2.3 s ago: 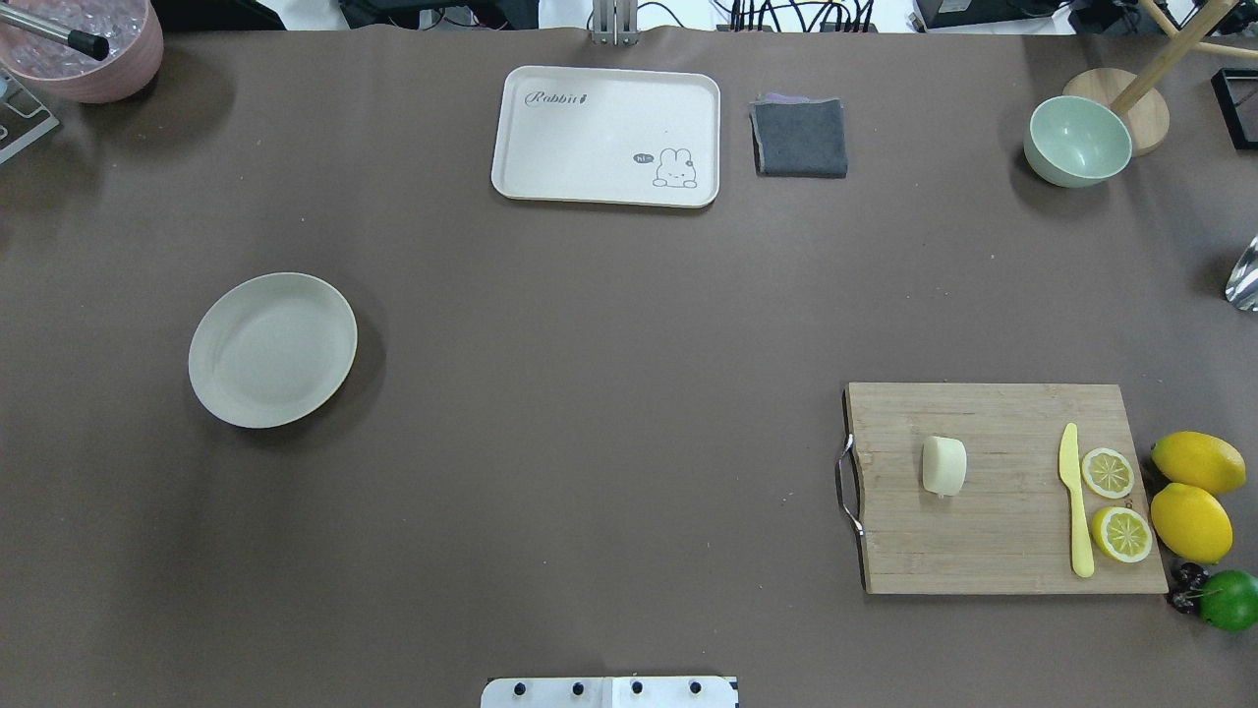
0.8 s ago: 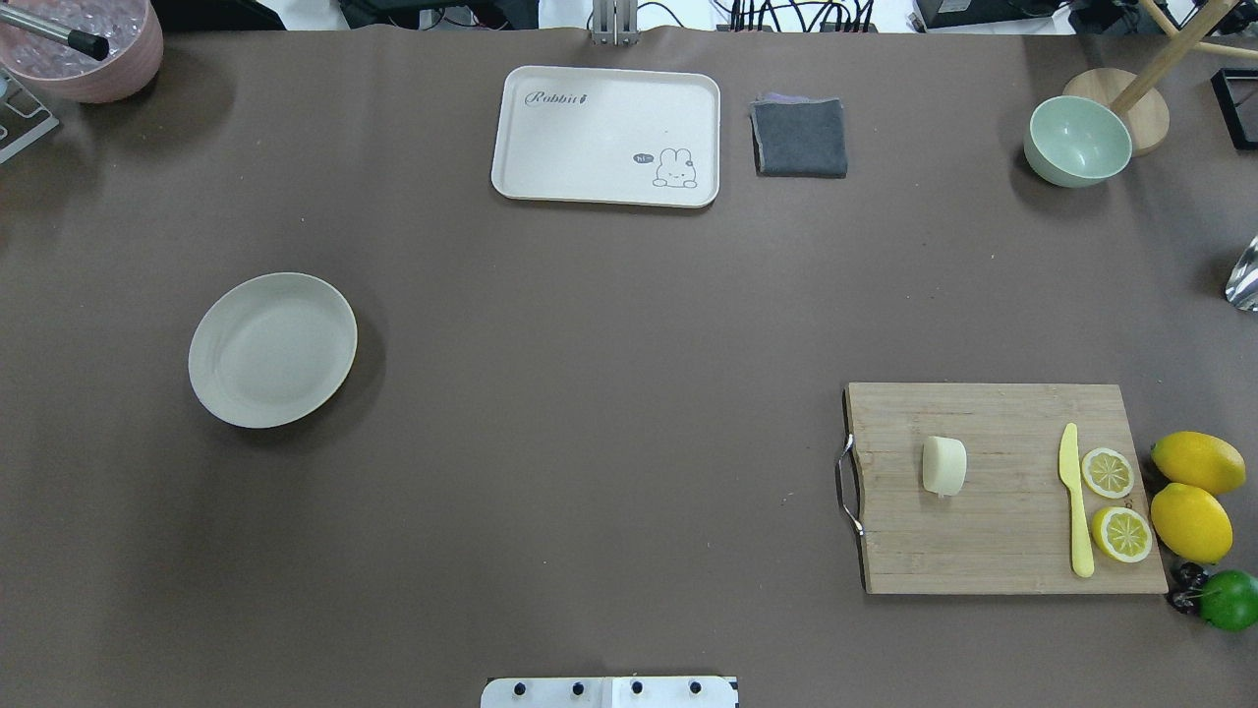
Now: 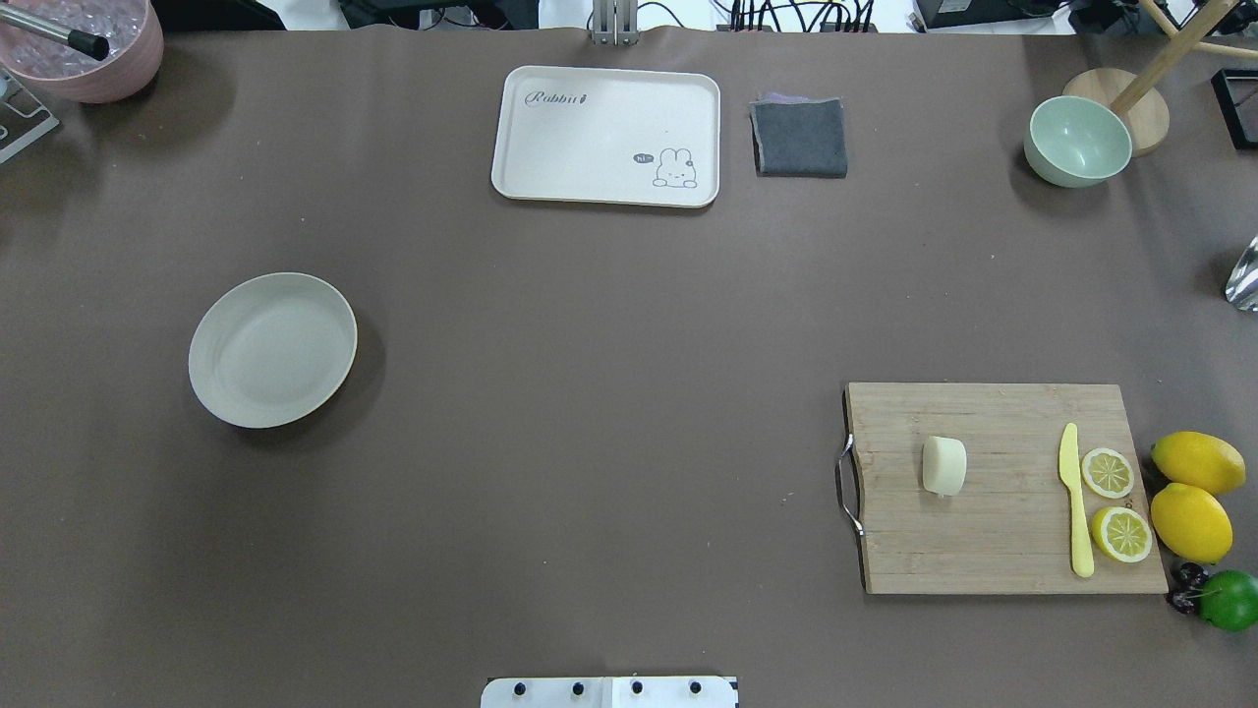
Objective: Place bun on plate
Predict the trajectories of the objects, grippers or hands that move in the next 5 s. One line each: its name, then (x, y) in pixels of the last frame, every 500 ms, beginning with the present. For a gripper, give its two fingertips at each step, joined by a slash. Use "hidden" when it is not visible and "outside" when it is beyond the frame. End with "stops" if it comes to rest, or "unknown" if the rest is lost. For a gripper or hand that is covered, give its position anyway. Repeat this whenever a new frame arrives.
round cream plate: (273, 350) (273, 350) (273, 350) (273, 350) (273, 350) (273, 350) (273, 350) (273, 350) (277, 351) (293, 349) (330, 325)
robot's left gripper: outside outside outside outside (32, 283)/(92, 287) (113, 313)/(168, 312) (173, 321)/(222, 320) (195, 329)/(233, 330) (213, 336)/(233, 336) (235, 351)/(248, 350) (248, 346)/(251, 346)

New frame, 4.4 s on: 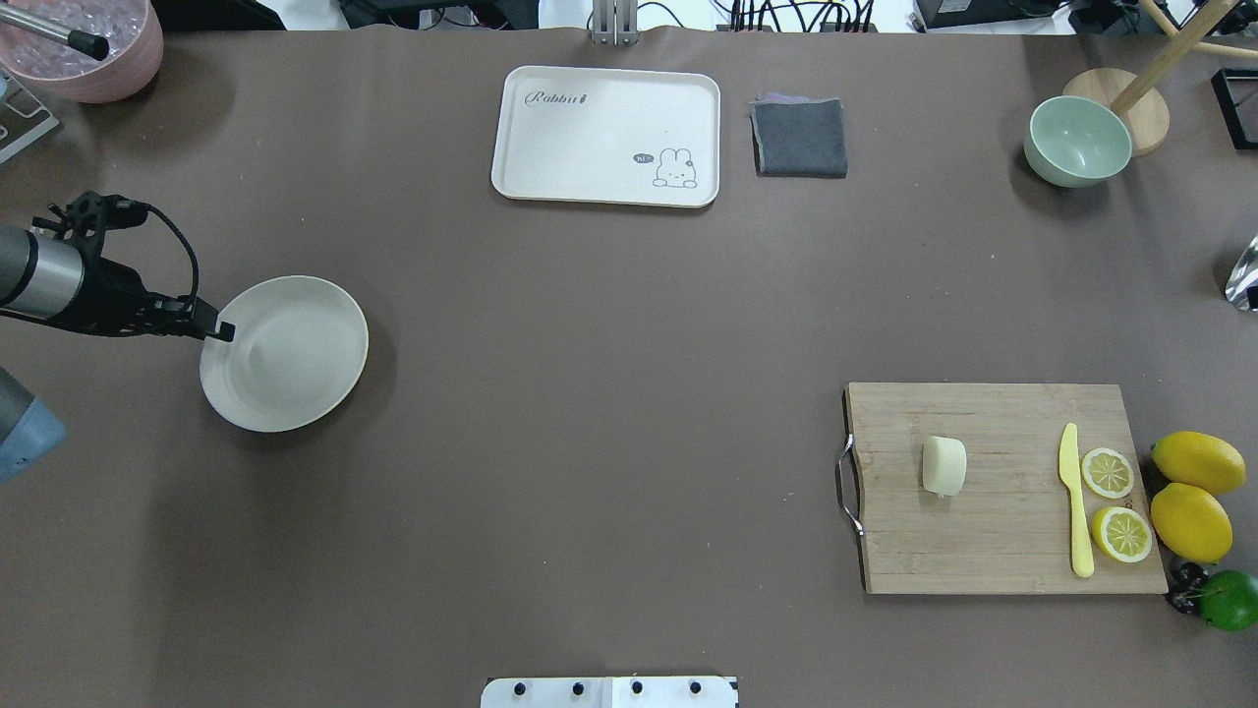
round cream plate: (285, 354) (322, 330) (366, 308) (480, 329) (576, 373) (603, 403) stops
robot's left gripper: (234, 350)/(248, 349) (244, 349)/(247, 349) (306, 317)/(308, 316) (437, 328)/(440, 327) (510, 370)/(514, 370) (527, 399)/(540, 397) (463, 378)/(516, 369) (327, 309)/(387, 305) (158, 241)/(221, 247) outside outside
robot's right gripper: outside outside outside (1256, 296)/outside (1256, 295)/outside (1248, 289)/outside (1202, 294)/outside (1126, 326)/(1206, 335) (1038, 373)/(1119, 384) (982, 419)/(1062, 427) (912, 418)/(989, 428)

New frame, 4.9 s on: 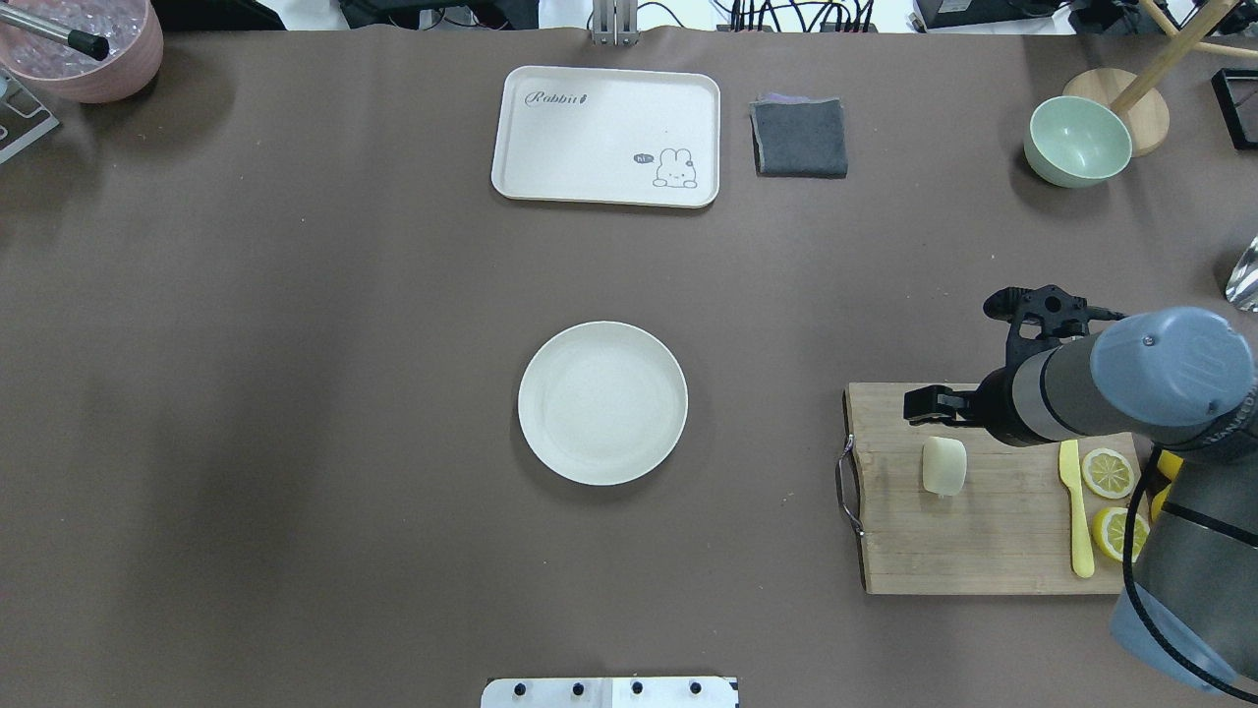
white bun: (943, 466) (943, 466) (943, 466) (943, 466) (921, 458) (827, 438) (710, 427) hidden hidden (566, 413) (566, 413)
robot's right gripper: (918, 416)/(996, 427) (901, 439)/(978, 449) (911, 454)/(981, 461) (923, 456)/(955, 459) (910, 449)/(938, 452) (824, 426)/(854, 431) (667, 406)/(695, 414) (589, 404)/(622, 415) (570, 399)/(631, 418) (592, 336)/(666, 359) (724, 257)/(803, 274)

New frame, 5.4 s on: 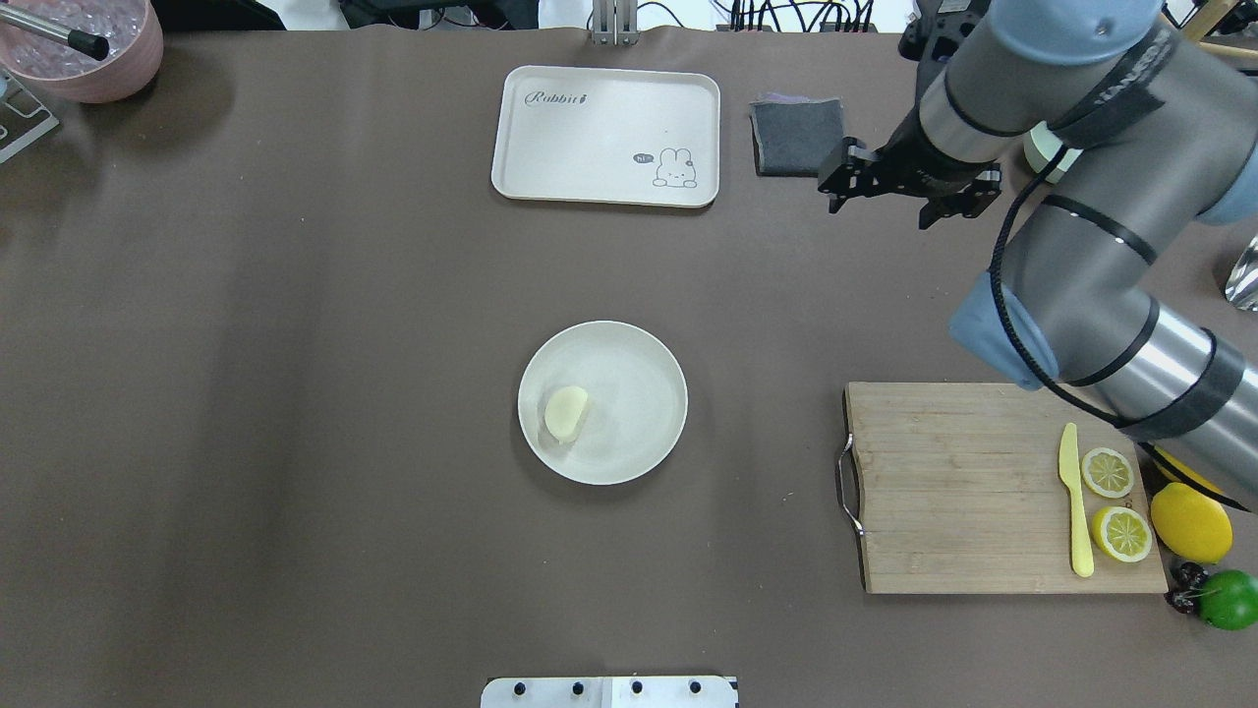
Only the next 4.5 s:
robot's right gripper: (838, 207)/(921, 220) (1013, 168)/(1105, 163) (1207, 217)/outside outside outside outside outside stops

